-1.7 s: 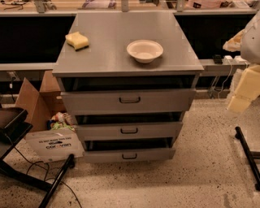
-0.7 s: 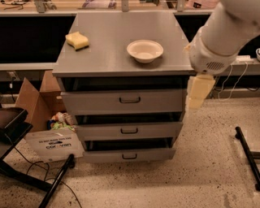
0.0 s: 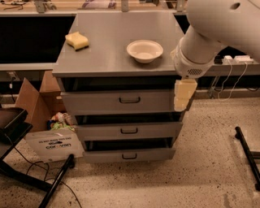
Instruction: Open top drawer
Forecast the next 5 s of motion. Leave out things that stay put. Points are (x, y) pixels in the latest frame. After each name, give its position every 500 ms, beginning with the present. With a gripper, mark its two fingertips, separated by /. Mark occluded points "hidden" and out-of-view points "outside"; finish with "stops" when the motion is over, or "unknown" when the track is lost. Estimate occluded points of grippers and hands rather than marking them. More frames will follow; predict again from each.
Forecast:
robot gripper with yellow fingers: (179, 111)/(175, 102) (179, 113)/(175, 104) (179, 115)/(175, 106) (178, 117)/(175, 108) (175, 119)/(172, 110) (174, 119)/(173, 114) (177, 123)/(175, 118) (176, 123)/(175, 117) (169, 114)/(167, 106) (168, 115)/(166, 106) (166, 111)/(164, 105)

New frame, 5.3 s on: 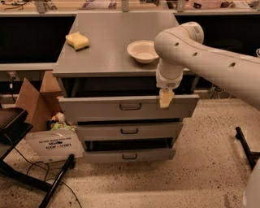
grey drawer with black handle: (129, 98) (129, 98) (129, 98) (129, 98) (129, 100) (129, 104) (129, 108) (129, 110) (130, 111) (130, 113) (130, 114)
robot gripper with yellow fingers: (164, 107)/(163, 103) (162, 111)/(161, 106) (164, 121)/(162, 110) (165, 127)/(163, 116) (166, 127)/(164, 118) (167, 124)/(166, 118) (169, 122)/(167, 118) (171, 125)/(169, 121) (173, 128)/(171, 124) (174, 131)/(173, 127) (175, 132)/(173, 128)

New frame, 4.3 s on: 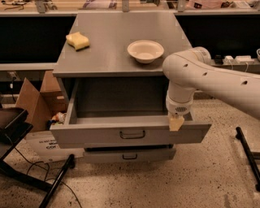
grey drawer with black handle: (130, 113) (130, 113) (130, 114) (130, 115) (130, 115) (130, 115) (130, 115) (130, 116) (131, 121) (131, 130) (130, 134)
robot gripper with yellow fingers: (174, 130)/(172, 126) (175, 132)/(173, 128) (175, 133)/(174, 129) (176, 136)/(175, 130) (178, 141)/(175, 131) (180, 147)/(174, 130) (181, 150)/(174, 129) (182, 160)/(177, 145) (182, 157)/(180, 152) (187, 168)/(185, 162) (190, 173)/(188, 169)

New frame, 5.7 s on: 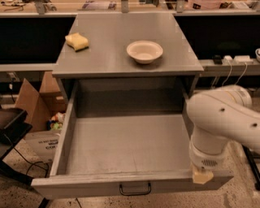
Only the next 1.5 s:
robot gripper with yellow fingers: (198, 183)/(196, 178) (200, 187)/(198, 182) (202, 190)/(200, 185) (203, 191)/(201, 186)

